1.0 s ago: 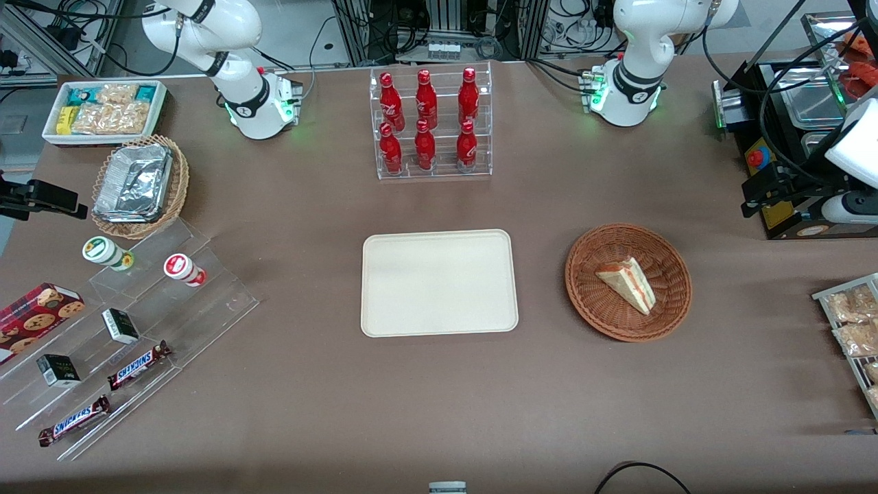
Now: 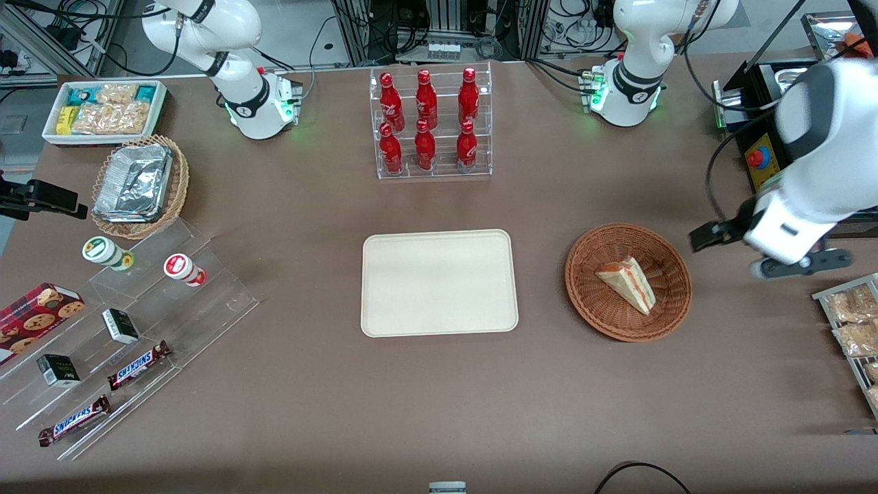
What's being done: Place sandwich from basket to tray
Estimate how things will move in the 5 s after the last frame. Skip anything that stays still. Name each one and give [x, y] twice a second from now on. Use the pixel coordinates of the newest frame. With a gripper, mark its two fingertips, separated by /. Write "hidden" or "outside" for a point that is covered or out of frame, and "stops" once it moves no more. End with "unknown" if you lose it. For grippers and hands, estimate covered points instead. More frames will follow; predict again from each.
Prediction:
triangular sandwich: [628, 284] [628, 284] [628, 284] [628, 284] [633, 293] [634, 286] [547, 276] [474, 275] [444, 275] stops
gripper: [696, 247]/[743, 239] [644, 277]/[674, 254] [613, 276]/[640, 253] [611, 282]/[635, 260] [617, 283]/[628, 272] [634, 271]/[641, 266] [533, 250]/[541, 248] [459, 246]/[467, 245] [440, 261]/[447, 261] [441, 260]/[448, 260] [434, 261]/[451, 261]

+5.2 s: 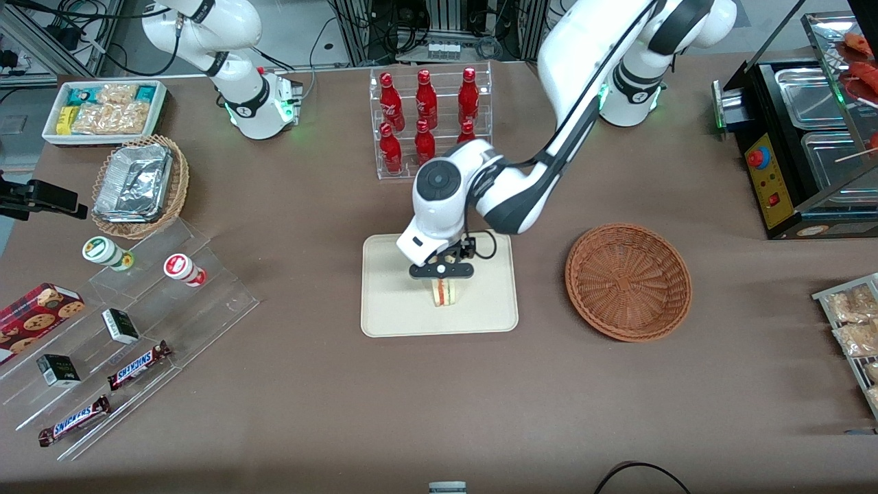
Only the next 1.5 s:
gripper: [427, 262]/[458, 261] [489, 256]/[535, 243] [633, 216]/[690, 209] [746, 192]/[808, 191]

